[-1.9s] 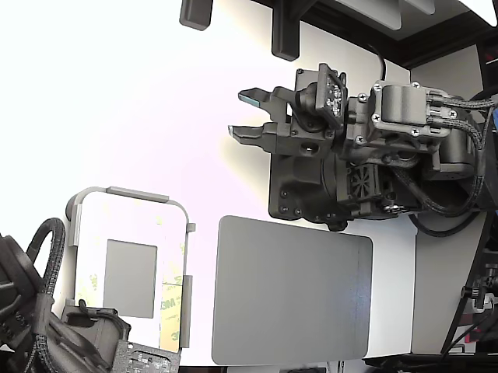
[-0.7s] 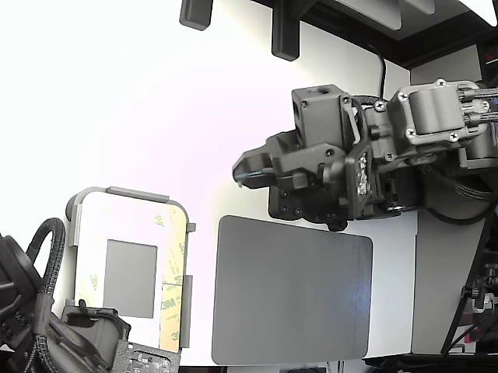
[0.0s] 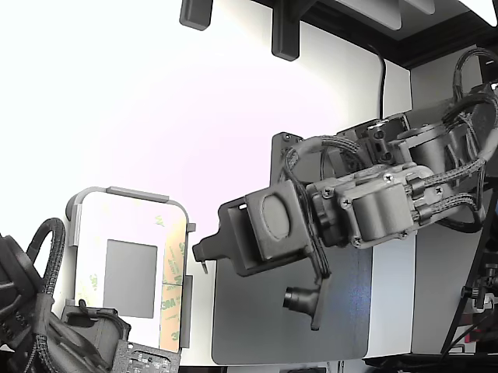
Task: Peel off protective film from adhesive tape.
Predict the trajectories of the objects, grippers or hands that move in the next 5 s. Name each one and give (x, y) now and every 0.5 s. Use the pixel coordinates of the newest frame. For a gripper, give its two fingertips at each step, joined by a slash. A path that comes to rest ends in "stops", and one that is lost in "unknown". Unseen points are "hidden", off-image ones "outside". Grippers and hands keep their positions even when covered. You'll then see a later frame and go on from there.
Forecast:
right gripper: (194, 251)/(201, 259) (169, 295)/(178, 301) (157, 307)/(166, 314) (146, 316)/(155, 323) (141, 321)/(150, 327) stops

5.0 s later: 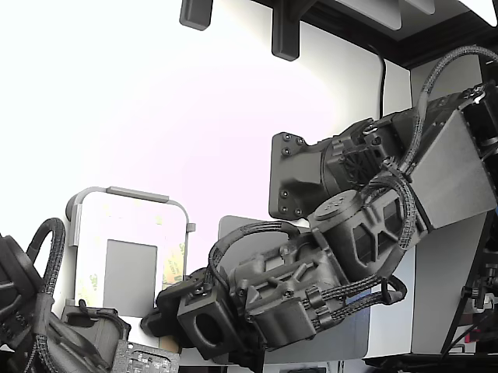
right gripper: (141, 324)/(149, 329) (142, 324)/(149, 329) (143, 325)/(150, 329) (144, 325)/(151, 330) (145, 328)/(152, 332) (146, 332)/(153, 336) (146, 337)/(153, 341) (146, 341)/(153, 345) stops

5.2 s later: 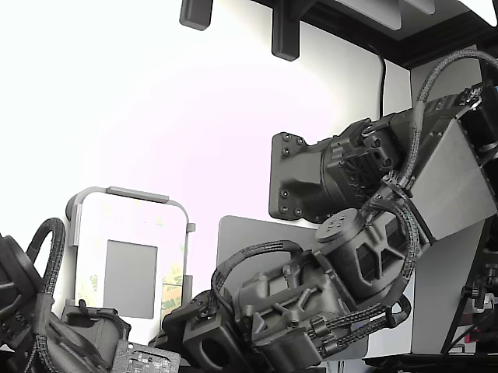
right gripper: (149, 343)/(156, 347) (147, 341)/(154, 345) (146, 338)/(153, 342) (146, 336)/(153, 340) (148, 335)/(154, 339) (151, 336)/(156, 339) (153, 335)/(158, 338) (153, 333)/(157, 336) (150, 332)/(155, 334) (147, 327)/(151, 328) (152, 317)/(156, 303)

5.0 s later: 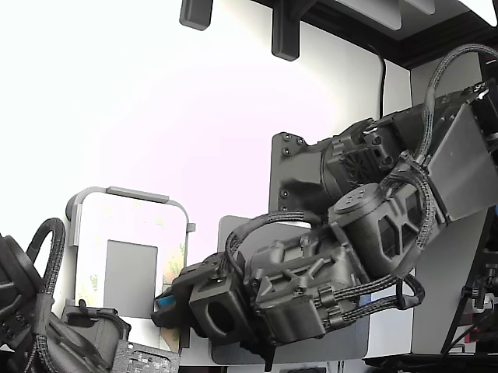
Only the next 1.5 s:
right gripper: (152, 317)/(156, 303) (195, 224)/(200, 223) (226, 102)/(221, 142) (241, 89)/(233, 124)

